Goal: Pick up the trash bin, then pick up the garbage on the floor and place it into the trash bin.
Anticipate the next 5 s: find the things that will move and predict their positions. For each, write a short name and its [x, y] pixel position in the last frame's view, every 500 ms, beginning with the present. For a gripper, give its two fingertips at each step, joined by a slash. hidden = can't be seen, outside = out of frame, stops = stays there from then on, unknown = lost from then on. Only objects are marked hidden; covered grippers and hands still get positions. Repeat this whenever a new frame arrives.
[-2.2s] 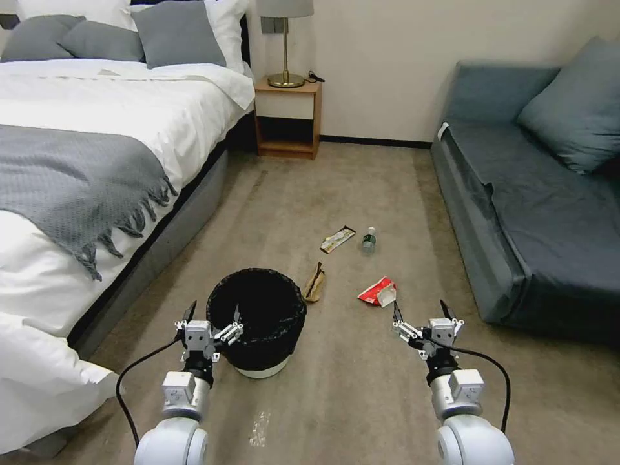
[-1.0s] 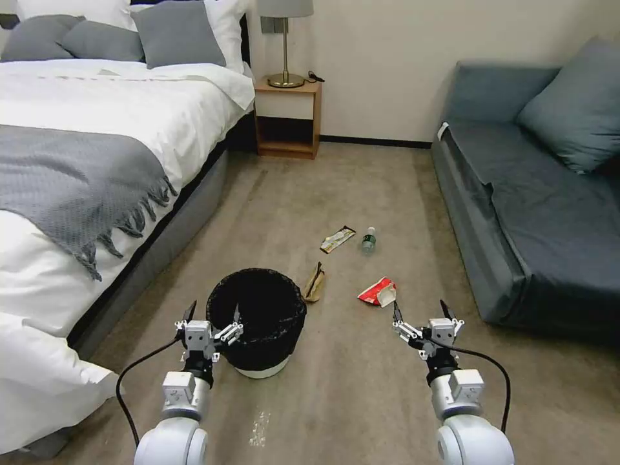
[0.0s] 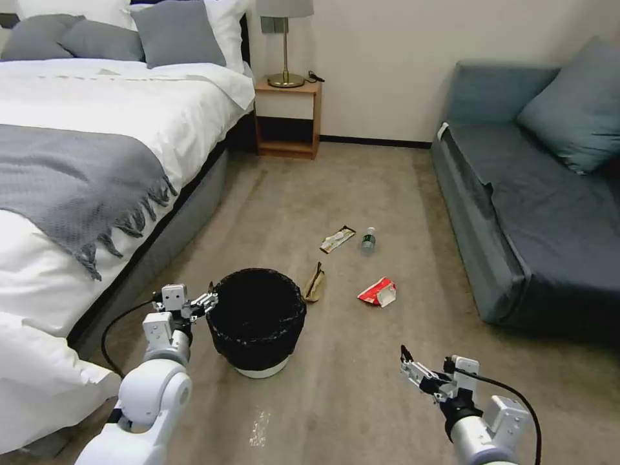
trash bin with black liner: [256, 322] [256, 322] [256, 322] [256, 322] [256, 322] [250, 318] [242, 313] [230, 305] [209, 289] stops
red and white wrapper: [379, 293] [379, 293] [379, 293] [379, 293] [379, 293] [379, 293] [379, 293] [379, 293] [379, 293] [381, 303] [383, 316]
brown paper bag: [313, 284] [313, 284] [313, 284] [313, 284] [313, 284] [313, 284] [313, 284] [313, 284] [313, 284] [313, 294] [312, 307]
plastic bottle with green label: [368, 241] [368, 241] [368, 241] [368, 241] [368, 241] [368, 241] [368, 241] [368, 241] [368, 241] [370, 248] [371, 257]
robot's left gripper: [170, 290]/[212, 286] [162, 286]/[204, 282] [181, 293]/[219, 286] [192, 313]/[229, 305] [199, 322]/[228, 316] [209, 316]/[219, 314] [206, 312]/[208, 312] [186, 291]/[188, 291] [173, 269]/[175, 269] stops
robot's right gripper: [449, 362]/[404, 350] [469, 344]/[423, 340] [476, 348]/[429, 343] [486, 351]/[438, 345] [489, 354]/[440, 347] [483, 355]/[435, 347] [478, 355]/[431, 347] [473, 346]/[428, 337] [485, 345]/[439, 335] stops

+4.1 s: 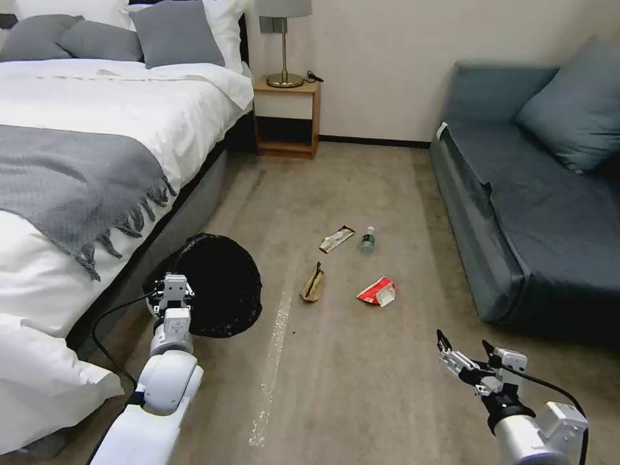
trash bin with black liner: [205, 286] [207, 287] [208, 287] [210, 288] [212, 289] [213, 290] [215, 291] [216, 291] [223, 292] [233, 292] [232, 289]
red and white wrapper: [379, 293] [381, 306] [384, 319] [387, 332] [389, 345] [392, 359] [394, 372] [397, 385] [400, 397] [402, 407] [402, 407]
brown paper bag: [313, 284] [313, 297] [312, 310] [312, 323] [312, 336] [312, 349] [311, 362] [311, 375] [311, 387] [312, 397] [312, 397]
plastic bottle with green label: [368, 241] [370, 250] [372, 259] [373, 268] [375, 277] [377, 286] [378, 295] [380, 304] [382, 312] [384, 319] [384, 319]
robot's left gripper: [172, 270]/[174, 270] [169, 270]/[171, 270] [172, 273]/[174, 273] [173, 275]/[175, 275] [175, 274]/[177, 274] [175, 275]/[177, 275] [177, 276]/[179, 276] [183, 277]/[185, 277] [195, 275]/[197, 276] [202, 274]/[203, 274] [189, 274]/[190, 274]
robot's right gripper: [485, 346]/[440, 335] [486, 347]/[440, 335] [485, 349]/[440, 337] [483, 352]/[438, 340] [484, 353]/[439, 340] [484, 355]/[439, 343] [482, 357]/[437, 345] [477, 359]/[433, 347] [465, 351]/[423, 343] [439, 328]/[402, 331] [388, 357]/[358, 371]

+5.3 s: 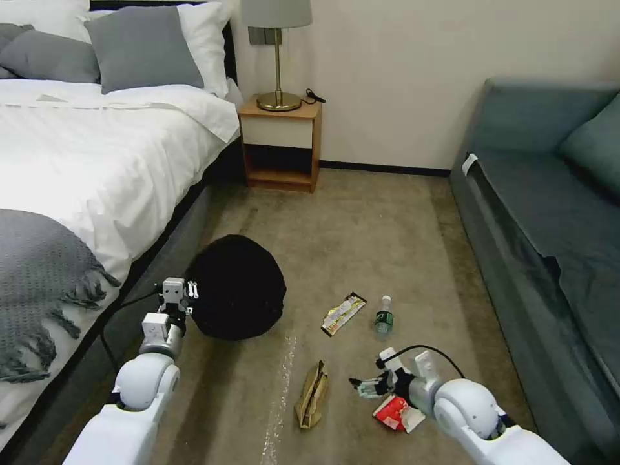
red and white wrapper: [402, 407] [402, 407] [402, 407] [402, 407] [402, 407] [403, 407] [406, 406] [396, 380] [376, 337] [356, 295] [314, 273]
robot's left gripper: [189, 269]/[190, 269] [186, 263]/[188, 263] [195, 264]/[197, 264] [199, 264]/[200, 265] [203, 269]/[205, 269] [202, 272]/[204, 272] [201, 269]/[203, 269] stops
robot's right gripper: [374, 367]/[345, 386] [378, 357]/[351, 376] [420, 379]/[392, 399] [437, 400]/[402, 404] [433, 412]/[398, 417] [432, 415]/[398, 419] [425, 416]/[408, 418] [418, 404]/[417, 404] [415, 371]/[415, 371] [367, 294]/[367, 294] [317, 256]/[317, 256]

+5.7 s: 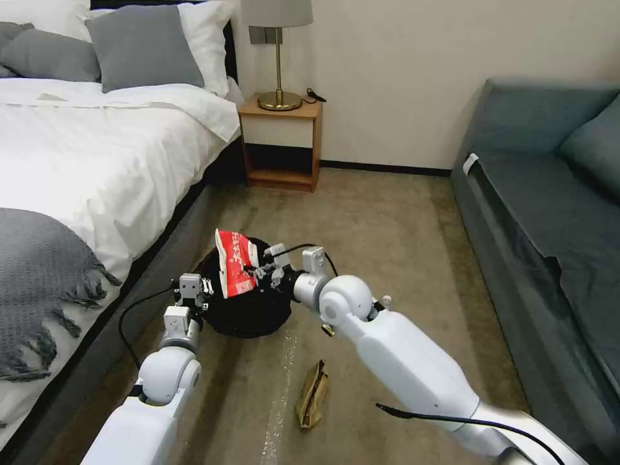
trash bin with black liner: [241, 288] [242, 285] [231, 284] [217, 282] [217, 282] [215, 284] [214, 286] [214, 285] [217, 287] [227, 287] [232, 286]
red and white wrapper: [236, 263] [242, 291] [224, 299] [204, 296] [205, 296] [203, 298] [201, 300] [201, 300] [205, 301] [213, 300] [219, 299]
brown paper bag: [312, 397] [312, 397] [312, 397] [312, 397] [312, 397] [312, 397] [312, 397] [312, 400] [326, 388] [338, 344] [307, 281]
robot's left gripper: [203, 268]/[205, 268] [203, 267]/[205, 267] [191, 266]/[193, 266] [172, 266]/[173, 266] [171, 263]/[173, 263] [173, 266]/[175, 266] [171, 268]/[173, 268] [172, 267]/[174, 267] [175, 268]/[177, 268] [185, 268]/[187, 268] [194, 268]/[196, 268]
robot's right gripper: [246, 272]/[246, 272] [256, 282]/[250, 285] [271, 273]/[247, 285] [337, 290]/[306, 303] [345, 336]/[315, 351] [328, 358]/[299, 374] [328, 366]/[304, 380] [321, 371]/[314, 375] [324, 364]/[324, 364] [337, 315]/[337, 315] [323, 249]/[323, 249]

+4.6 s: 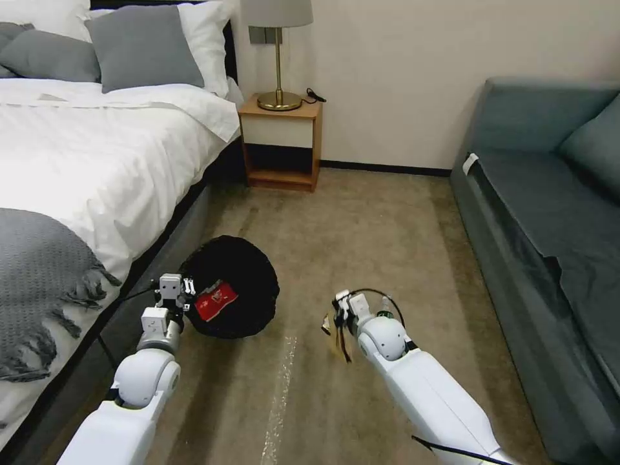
trash bin with black liner: [229, 287] [233, 286] [237, 281] [237, 279] [231, 280] [222, 283] [216, 285] [218, 285] [220, 287] [223, 291] [224, 293]
red and white wrapper: [215, 300] [220, 299] [223, 296] [223, 294] [217, 296] [208, 298] [201, 299] [202, 299] [204, 300] [205, 304] [205, 307]
brown paper bag: [340, 333] [299, 268] [256, 269] [242, 287] [239, 295] [228, 297] [219, 299] [221, 299] [223, 301] [226, 305] [226, 308]
robot's left gripper: [187, 268]/[189, 268] [195, 267]/[197, 267] [197, 262]/[199, 262] [195, 261]/[197, 261] [193, 265]/[195, 265] [182, 266]/[184, 265] [171, 269]/[173, 269] [170, 271]/[172, 271] [179, 270]/[181, 270] [180, 274]/[182, 274] [180, 277]/[182, 277]
robot's right gripper: [337, 304]/[337, 304] [308, 235]/[308, 235] [249, 238]/[249, 238] [255, 259]/[249, 261] [270, 251]/[244, 257] [328, 244]/[294, 245] [395, 255]/[361, 253] [427, 295]/[393, 288] [442, 320]/[409, 311] [445, 326]/[412, 316] [447, 329]/[414, 319]

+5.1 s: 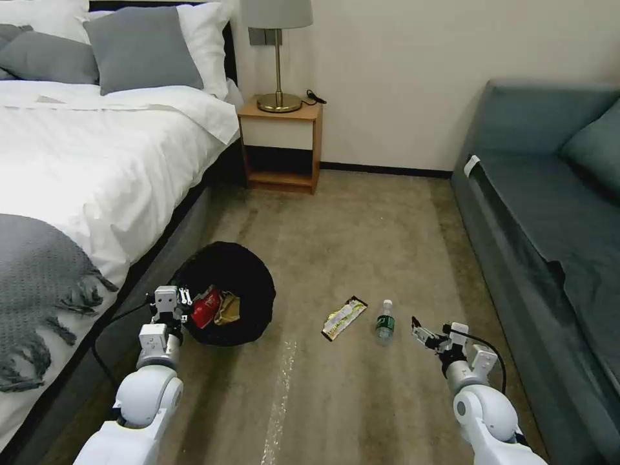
trash bin with black liner: [224, 294] [224, 294] [224, 296] [225, 298] [226, 299] [224, 300] [226, 300] [228, 300] [234, 302] [238, 303] [239, 304]
red and white wrapper: [205, 307] [205, 308] [207, 309] [208, 311] [209, 312] [207, 314] [209, 313] [212, 312] [218, 313] [221, 315] [223, 316]
brown paper bag: [226, 308] [226, 309] [227, 310] [228, 312] [230, 313] [227, 314] [229, 314] [231, 313] [235, 315] [239, 317] [240, 318]
plastic bottle with green label: [385, 324] [387, 329] [391, 347] [395, 364] [399, 382] [404, 400] [404, 400] [404, 400] [403, 399] [399, 398] [394, 396]
robot's left gripper: [181, 277]/[183, 277] [181, 277]/[183, 277] [182, 278]/[184, 278] [184, 280]/[185, 280] [184, 283]/[186, 283] [183, 285]/[184, 285] [185, 283]/[186, 283] [189, 282]/[191, 282] [198, 283]/[200, 283] [202, 287]/[203, 287] [203, 286]/[204, 286]
robot's right gripper: [448, 329]/[414, 320] [447, 332]/[413, 322] [446, 334]/[413, 324] [446, 337]/[413, 327] [446, 340]/[412, 330] [443, 340]/[409, 330] [430, 340]/[398, 334] [434, 349]/[401, 346] [421, 379]/[389, 378] [414, 395]/[382, 394] [410, 398]/[386, 398]

